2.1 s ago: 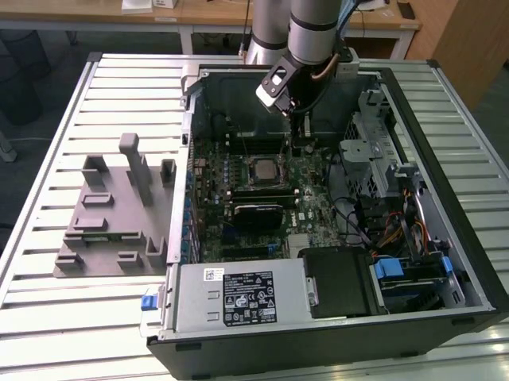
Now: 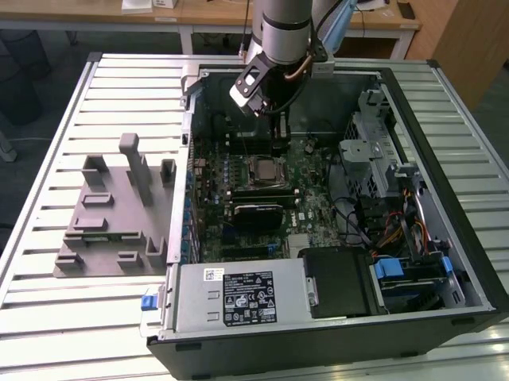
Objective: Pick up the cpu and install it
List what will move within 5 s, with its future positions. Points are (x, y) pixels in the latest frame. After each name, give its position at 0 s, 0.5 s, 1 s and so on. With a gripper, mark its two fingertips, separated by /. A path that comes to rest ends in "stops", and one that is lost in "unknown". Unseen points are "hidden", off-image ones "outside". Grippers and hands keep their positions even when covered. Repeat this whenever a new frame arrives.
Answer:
gripper: (270, 181)/(270, 181) (265, 182)/(265, 182) (261, 183)/(261, 182) (258, 183)/(258, 183) stops

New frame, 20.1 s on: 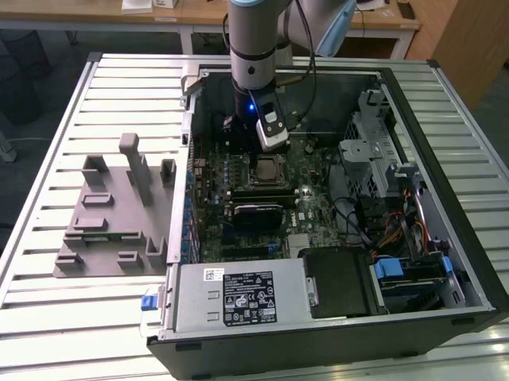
gripper: (244, 192)/(244, 192) (251, 192)/(251, 192) (260, 191)/(260, 191) (260, 189)/(260, 189) (261, 185)/(260, 185) (261, 185)/(260, 185) (261, 185)/(260, 185) (260, 185)/(260, 185) (256, 185)/(255, 185) stops

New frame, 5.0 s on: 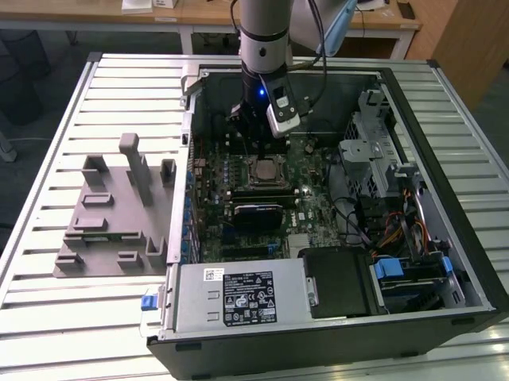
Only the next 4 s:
gripper: (253, 184)/(253, 184) (253, 180)/(253, 180) (253, 178)/(253, 178) (253, 178)/(253, 178) (249, 178)/(248, 178) (242, 178)/(242, 178) (234, 179)/(234, 179) (227, 179)/(227, 179) (224, 177)/(223, 177)

